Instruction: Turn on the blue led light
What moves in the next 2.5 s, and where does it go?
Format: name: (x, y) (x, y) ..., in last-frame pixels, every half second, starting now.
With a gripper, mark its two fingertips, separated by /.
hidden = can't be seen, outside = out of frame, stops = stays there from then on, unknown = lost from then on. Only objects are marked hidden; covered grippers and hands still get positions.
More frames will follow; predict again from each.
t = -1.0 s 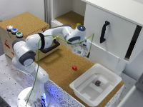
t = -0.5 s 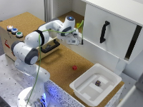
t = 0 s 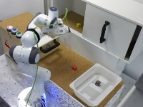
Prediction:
gripper: (58, 33)/(50, 34) (41, 26)/(33, 28) (26, 21)/(19, 24) (21, 21)/(13, 24) (19, 21)/(14, 23) (16, 24)/(15, 24)

